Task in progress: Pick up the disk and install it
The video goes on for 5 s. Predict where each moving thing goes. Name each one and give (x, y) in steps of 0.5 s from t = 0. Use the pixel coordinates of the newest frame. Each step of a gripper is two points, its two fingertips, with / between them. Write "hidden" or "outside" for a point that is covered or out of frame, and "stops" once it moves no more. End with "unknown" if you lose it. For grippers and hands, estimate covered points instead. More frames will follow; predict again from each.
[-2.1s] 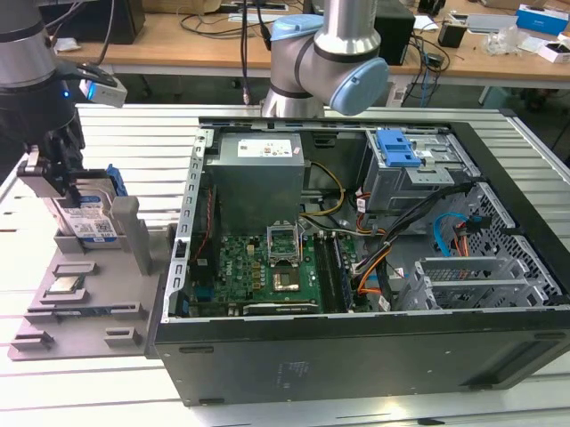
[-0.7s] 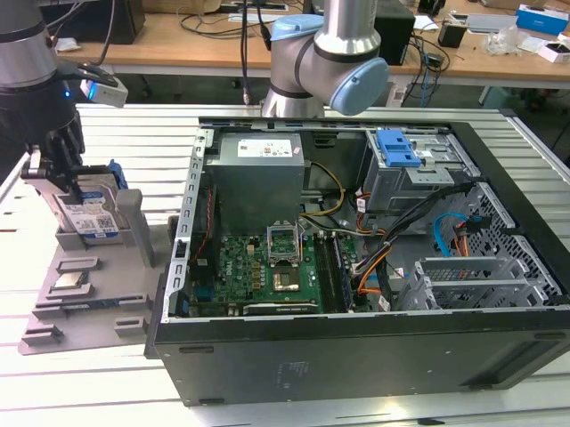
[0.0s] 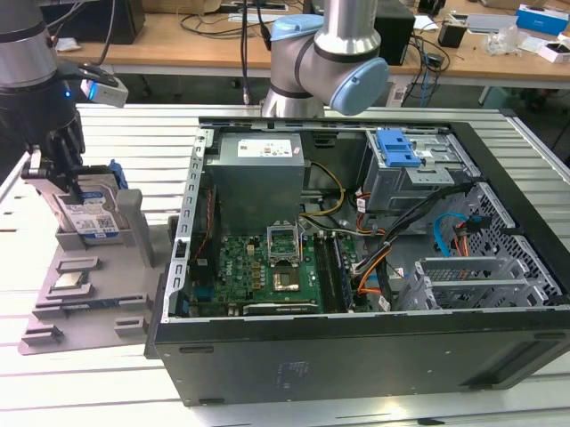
hard disk in blue caddy: (85, 207) (82, 199) (78, 191) (75, 177) (71, 160) (66, 141) (60, 120) (53, 100) (48, 82) (46, 76) (44, 70)
gripper: (79, 191)/(75, 204) (78, 187)/(73, 201) (74, 177)/(69, 190) (73, 163)/(68, 176) (69, 146)/(64, 159) (64, 129)/(58, 141) (53, 102)/(47, 113) (41, 71)/(34, 82) (34, 54)/(26, 65) (29, 42)/(21, 52) (29, 42)/(21, 52)

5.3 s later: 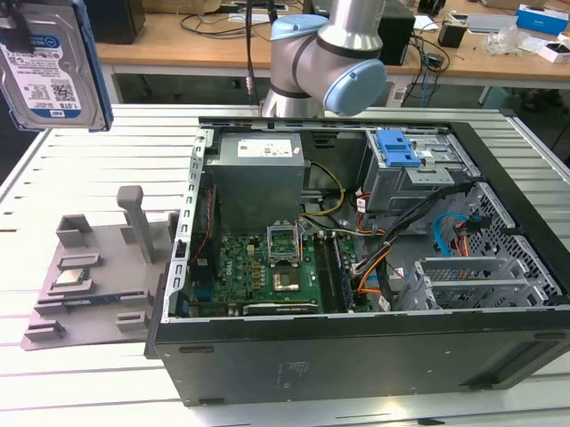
hard disk in blue caddy: (43, 67) (62, 67) (77, 67) (90, 67) (113, 67) (135, 68) (155, 68) (175, 68) (197, 68) (212, 68) (231, 69)
gripper: (35, 42)/(27, 52) (54, 42)/(47, 53) (71, 43)/(65, 53) (88, 43)/(82, 53) (108, 43)/(104, 54) (132, 44)/(129, 54) (149, 44)/(146, 55) (170, 45)/(168, 55) (191, 45)/(190, 55) (207, 45)/(207, 56) (224, 46)/(224, 56)

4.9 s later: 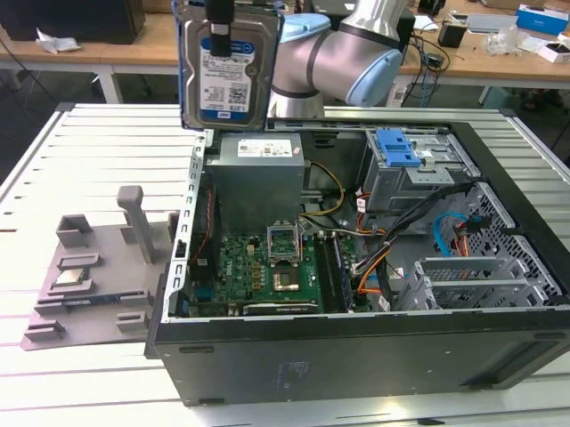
hard disk in blue caddy: (227, 68) (248, 69) (270, 69) (291, 69) (313, 69) (333, 70) (348, 71) (360, 72) (366, 73) (369, 75) (372, 79)
gripper: (220, 46)/(221, 56) (251, 47)/(253, 57) (267, 47)/(270, 57) (289, 47)/(293, 57) (312, 48)/(316, 58) (331, 48)/(336, 58) (345, 49)/(351, 58) (359, 49)/(366, 59) (363, 49)/(370, 59) (365, 52)/(372, 62) (367, 56)/(374, 67)

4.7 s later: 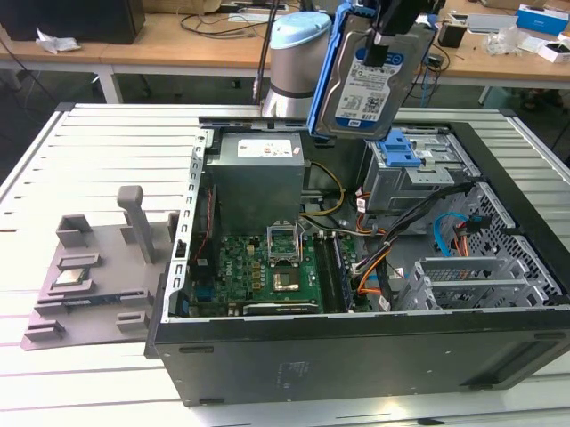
hard disk in blue caddy: (370, 77) (372, 81) (375, 85) (378, 90) (380, 94) (381, 97) (383, 101) (385, 105) (388, 110) (391, 115) (394, 120)
gripper: (366, 54)/(373, 65) (368, 58)/(375, 69) (371, 62)/(378, 73) (372, 65)/(380, 76) (375, 70)/(383, 82) (377, 74)/(385, 86) (379, 78)/(387, 91) (381, 82)/(390, 94) (384, 86)/(392, 99) (387, 91)/(396, 105) (389, 96)/(398, 110)

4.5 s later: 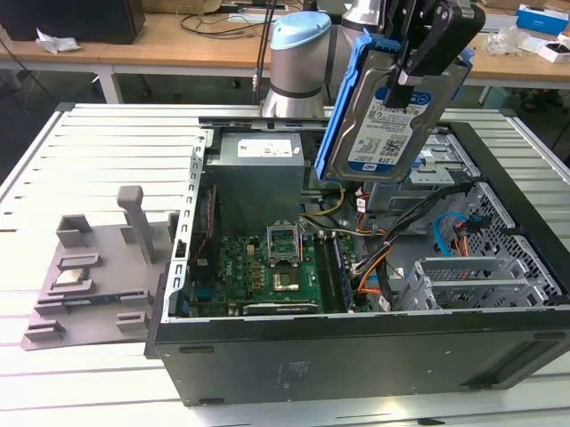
hard disk in blue caddy: (391, 115) (394, 120) (396, 126) (399, 131) (402, 136) (405, 142) (410, 148) (413, 154) (419, 165) (424, 175) (428, 184)
gripper: (387, 91)/(396, 105) (389, 96)/(398, 110) (392, 101)/(402, 116) (396, 107)/(406, 123) (398, 112)/(409, 128) (401, 117)/(412, 134) (404, 123)/(415, 140) (407, 128)/(418, 146) (412, 136)/(424, 155) (418, 148)/(431, 168) (422, 155)/(435, 176)

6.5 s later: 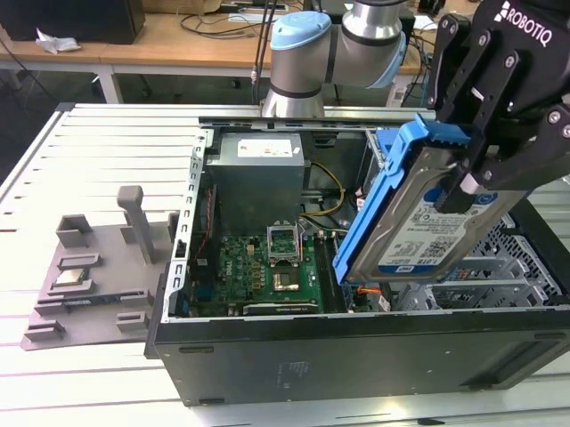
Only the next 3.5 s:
hard disk in blue caddy: (440, 209) (445, 218) (450, 227) (453, 232) (453, 234) (454, 235) (454, 230) (468, 222)
gripper: (435, 178)/(450, 203) (440, 187)/(455, 212) (444, 195)/(461, 222) (448, 202)/(465, 230) (451, 208)/(469, 237) (451, 207)/(468, 236) (448, 199)/(463, 226) (467, 189)/(483, 215)

